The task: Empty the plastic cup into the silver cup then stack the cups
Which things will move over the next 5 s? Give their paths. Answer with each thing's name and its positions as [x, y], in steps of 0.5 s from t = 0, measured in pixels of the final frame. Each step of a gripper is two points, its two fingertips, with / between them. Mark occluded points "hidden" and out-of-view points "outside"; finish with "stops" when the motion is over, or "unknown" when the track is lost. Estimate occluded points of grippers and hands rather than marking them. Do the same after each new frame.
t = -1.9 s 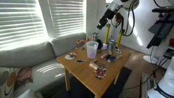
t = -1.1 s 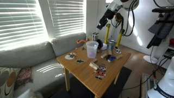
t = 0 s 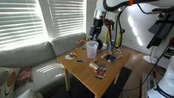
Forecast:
translucent plastic cup: [92, 49] [92, 49] [92, 49] [92, 49] [93, 49] [96, 45] [101, 42] [102, 39] [102, 38] [103, 37] [104, 37]
small purple object: [91, 54] [91, 54] [91, 54] [91, 54] [92, 54] [95, 50] [100, 46] [100, 44] [100, 43] [100, 42] [102, 42]
gripper: [97, 38]/[92, 40] [96, 39]/[91, 41] [93, 44]/[88, 46] [91, 48]/[89, 49] [91, 48]/[91, 48] [95, 42]/[94, 42] [103, 36]/[102, 36] [103, 36]/[103, 36] [103, 35]/[103, 35] [105, 34]/[105, 34] [105, 34]/[106, 34]

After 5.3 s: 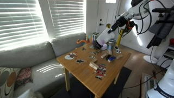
translucent plastic cup: [105, 37] [108, 35] [110, 36] [111, 36] [111, 37] [112, 37] [112, 36] [112, 35] [111, 33] [105, 29] [98, 28]
small purple object: [103, 41] [105, 40] [106, 41] [106, 40] [107, 41] [108, 41] hidden hidden hidden hidden hidden
gripper: [109, 34]/[109, 33] [113, 31]/[113, 31] [115, 33]/[116, 32] [117, 33]/[117, 32] [116, 34]/[117, 34] [118, 34]/[119, 34] [118, 34]/[119, 34] [118, 34]/[118, 34] [117, 32]/[118, 32] [115, 24]/[115, 24] [103, 25]/[103, 24]

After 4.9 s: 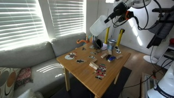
translucent plastic cup: [100, 26] [96, 32] [94, 36] [92, 44] [93, 48] stops
gripper: [106, 23]/[106, 23] [98, 32]/[98, 32] [98, 33]/[98, 33] [96, 42]/[96, 42] [96, 46]/[96, 47] [95, 48]/[96, 48] [94, 42]/[95, 45] [104, 31]/[105, 35] [107, 34]/[107, 37] [116, 36]/[114, 38] [116, 39]/[114, 41]

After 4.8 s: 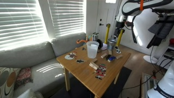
silver metal cup: [111, 44] [111, 44] [111, 44] [113, 38] [110, 29] [105, 28] [99, 33] [94, 39] [93, 42] [92, 46] [92, 50]
gripper: [117, 37]/[115, 39] [114, 41]/[112, 43] [113, 42]/[113, 43] [115, 36]/[115, 36] [114, 25]/[114, 25] [104, 26]/[104, 26] [98, 32]/[98, 32] [95, 36]/[95, 36] [96, 37]/[96, 38] [98, 32]/[97, 33] [100, 27]/[99, 28]

